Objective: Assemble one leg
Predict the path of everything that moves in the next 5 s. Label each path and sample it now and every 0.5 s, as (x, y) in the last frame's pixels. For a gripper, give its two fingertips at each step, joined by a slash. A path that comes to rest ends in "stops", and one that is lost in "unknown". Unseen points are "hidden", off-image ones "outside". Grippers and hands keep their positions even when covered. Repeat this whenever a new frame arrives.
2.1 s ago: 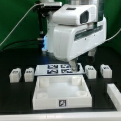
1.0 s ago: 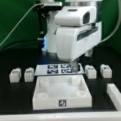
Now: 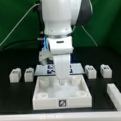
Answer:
white square tabletop: (62, 92) (62, 93) (63, 94) (64, 95) (71, 99) (81, 101) (87, 101) stops
gripper: (62, 82)/(59, 74) (61, 83)/(60, 77) (60, 80)/(60, 79) (60, 80)/(60, 79) (68, 83)/(67, 83) (77, 86)/(77, 85) (82, 86)/(82, 85) (82, 87)/(81, 84) (83, 90)/(80, 81) (82, 91)/(80, 81) (85, 80)/(86, 72)

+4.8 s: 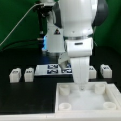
white table leg with tags: (106, 71) (106, 71) (106, 71) (106, 71) (106, 71) (106, 71) (106, 71) (106, 71) (107, 71) (107, 71) (107, 65)
gripper: (82, 88)/(82, 79) (94, 73)/(101, 67) (98, 71)/(113, 66) (102, 69)/(119, 66) (101, 66)/(119, 64) (100, 66)/(117, 64) (100, 67)/(116, 66) (100, 71)/(116, 70) (104, 71)/(111, 70) (104, 71)/(111, 70) (104, 67)/(112, 66)

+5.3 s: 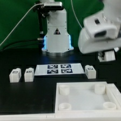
white table leg with tags: (107, 56) (105, 54) (96, 54) (103, 64) (110, 75) (111, 85) (110, 91) (109, 92) (108, 92) stops
gripper: (103, 56)/(111, 54) (101, 51)/(110, 49) (90, 48)/(101, 47) (86, 52)/(97, 51) (104, 68)/(115, 66) (104, 79)/(114, 77) (103, 86)/(113, 84) (102, 87)/(113, 85) (96, 89)/(118, 85) (95, 90)/(119, 85) (96, 86)/(120, 81)

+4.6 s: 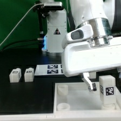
white table leg with tags: (108, 92) (108, 92) (108, 92) (108, 92) (107, 92) (105, 92) (109, 93) (110, 93) stops
gripper: (95, 90)/(119, 85) (96, 85)/(120, 79) (98, 84)/outside (98, 87)/outside (91, 92)/(116, 85) (98, 90)/(110, 87) (102, 88)/(114, 89) (102, 86)/(109, 92) (103, 85)/(113, 92) (100, 84)/outside (98, 89)/outside

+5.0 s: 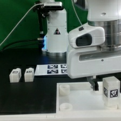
gripper: (98, 89)/outside (100, 89)/outside (104, 88)/(117, 89) (105, 86)/(112, 91) (106, 85)/(111, 91) (104, 83)/outside (101, 86)/outside (102, 90)/outside (106, 89)/(119, 90) (108, 88)/(116, 92) (108, 87)/(118, 94)

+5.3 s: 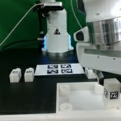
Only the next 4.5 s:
gripper: (104, 85)/outside (100, 89)/outside (101, 91)/outside (105, 89)/(118, 90) (108, 88)/(115, 92) (113, 87)/(116, 93) (106, 84)/outside (98, 87)/outside (99, 89)/outside (105, 88)/(116, 90)

